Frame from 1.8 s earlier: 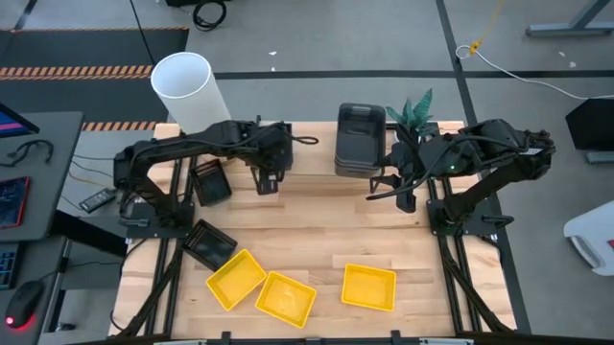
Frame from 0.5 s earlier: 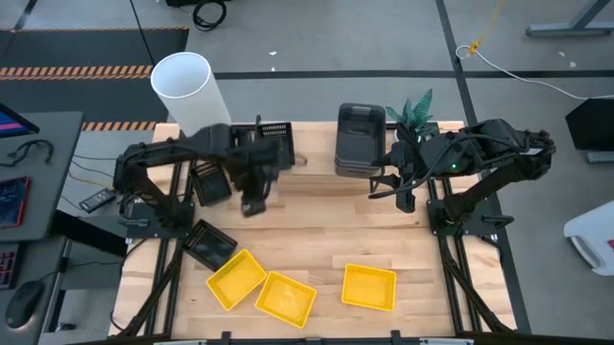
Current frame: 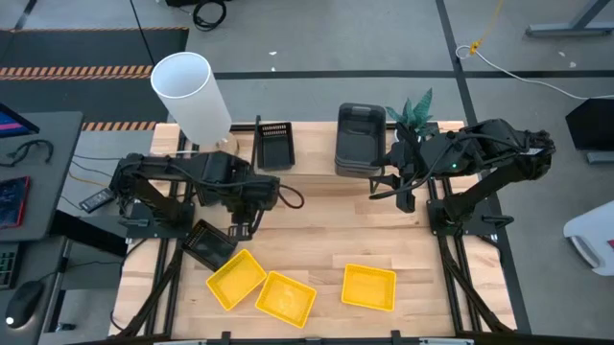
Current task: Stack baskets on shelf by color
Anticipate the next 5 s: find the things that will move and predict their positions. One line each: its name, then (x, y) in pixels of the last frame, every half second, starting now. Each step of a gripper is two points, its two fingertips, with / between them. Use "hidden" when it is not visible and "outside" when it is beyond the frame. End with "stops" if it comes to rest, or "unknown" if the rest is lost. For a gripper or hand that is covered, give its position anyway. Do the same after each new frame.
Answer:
black slotted basket: (209, 245) (209, 245) (209, 245) (209, 245) (209, 245) (209, 245) (210, 246) (210, 248) (211, 250) (220, 248) (247, 210)
yellow basket: (236, 279) (236, 279) (236, 279) (236, 279) (236, 279) (236, 279) (237, 280) (240, 283) (242, 286) (246, 289) (248, 292)
robot's left gripper: (252, 214)/(252, 219) (244, 217)/(244, 218) (223, 213)/(224, 216) (218, 197)/(222, 206) (223, 190)/(226, 198) (217, 199)/(220, 205) (219, 230)/(220, 237) (224, 230)/(223, 239) (224, 232)/(223, 241) (226, 230)/(226, 231) (250, 203)/(250, 203)

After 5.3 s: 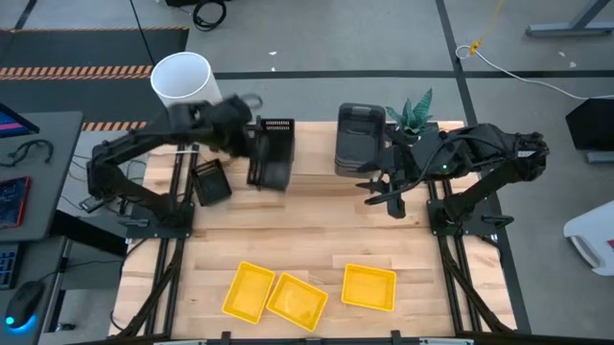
black slotted basket: (271, 161) (282, 127) (276, 132) (275, 136) (276, 142) stops
robot's left gripper: (260, 152)/(260, 152) (270, 126)/(271, 126) (260, 131)/(260, 131) (258, 131)/(259, 131) (259, 135)/(263, 135) (256, 142)/(263, 147) (245, 172)/(248, 178) (224, 198)/(226, 200) (212, 202)/(219, 208) (221, 192)/(226, 200) (220, 194)/(224, 201)
robot's right gripper: (356, 185)/(356, 171) (353, 193)/(352, 179) (353, 193)/(352, 179) (353, 193)/(352, 179) (352, 194)/(351, 180) (352, 194)/(351, 180) (352, 194)/(352, 180) (351, 193)/(350, 180) (348, 195)/(347, 181) stops

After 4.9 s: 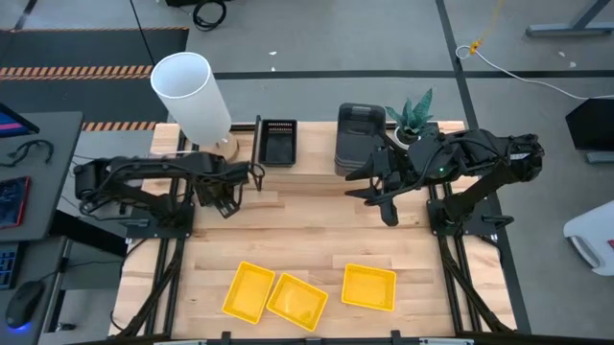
black slotted basket: (210, 182) (210, 182) (210, 184) (217, 192) (224, 200) (243, 172) (269, 123) (278, 131) (276, 140) (275, 146) (274, 147)
robot's left gripper: (220, 194)/(225, 201) (216, 201)/(220, 207) (216, 201)/(220, 207) (217, 208)/(217, 208) (225, 216)/(226, 216) (244, 211)/(244, 211) (264, 147)/(264, 147) (272, 159)/(273, 160) (271, 162)/(271, 163) (266, 159)/(268, 167) (274, 161)/(276, 174)

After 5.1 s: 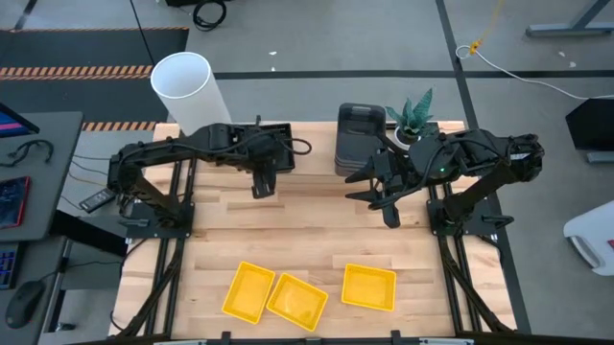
yellow basket: (248, 292) (248, 292) (248, 292) (248, 292) (248, 292) (248, 292) (248, 292) (252, 281) (272, 227) (291, 172) (309, 137)
robot's left gripper: (272, 160)/(274, 174) (261, 164)/(263, 178) (262, 161)/(265, 174) (255, 236)/(254, 246) (246, 287)/(244, 294) (240, 313)/(237, 331) (244, 311)/(242, 327) (243, 306)/(242, 316) (253, 288)/(253, 288) (300, 209)/(300, 209) (322, 165)/(322, 165)

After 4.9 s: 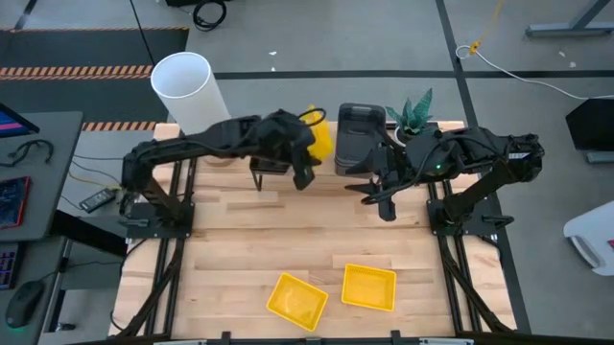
yellow basket: (310, 135) (307, 143) (308, 143) (312, 147) stops
yellow basket: (297, 301) (297, 301) (297, 301) (297, 301) (297, 301) (297, 301) (297, 301) (297, 296) (296, 273) (295, 250) (297, 188)
robot's left gripper: (320, 163)/(320, 163) (313, 168)/(313, 168) (311, 168)/(311, 169) (319, 159)/(322, 169) (313, 236)/(312, 245) (285, 290)/(285, 300) (283, 301)/(285, 312) (281, 310)/(279, 323) (282, 305)/(279, 315) (275, 282)/(275, 282) (274, 193)/(274, 193)
robot's right gripper: (345, 187)/(345, 173) (346, 186)/(346, 172) (345, 185)/(345, 172) (345, 186)/(345, 172) (353, 181)/(353, 168) (359, 180)/(358, 166) (359, 185)/(358, 171) (359, 185)/(358, 171) (359, 186)/(358, 172) (359, 186)/(358, 172) (357, 176)/(358, 162)

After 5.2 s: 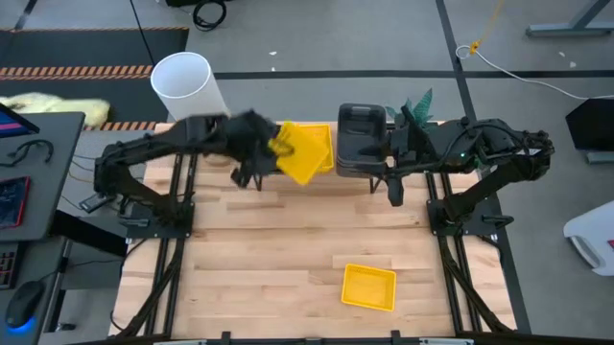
yellow basket: (298, 152) (303, 137) (307, 143) (311, 148) stops
robot's left gripper: (277, 161)/(276, 161) (283, 132)/(282, 132) (290, 136)/(289, 136) (293, 138)/(290, 140) (302, 127)/(297, 135) (318, 170)/(317, 176) (317, 187)/(317, 193) (309, 171)/(310, 174) (328, 212)/(328, 216) (315, 240)/(315, 240) (291, 215)/(291, 216)
robot's right gripper: (355, 167)/(357, 153) (353, 156)/(357, 144) (353, 154)/(357, 142) (353, 154)/(357, 142) (353, 156)/(357, 144) (356, 159)/(359, 147) (354, 165)/(356, 153) (354, 169)/(355, 156) (362, 176)/(362, 163) (369, 219)/(367, 206) (366, 259)/(361, 248)

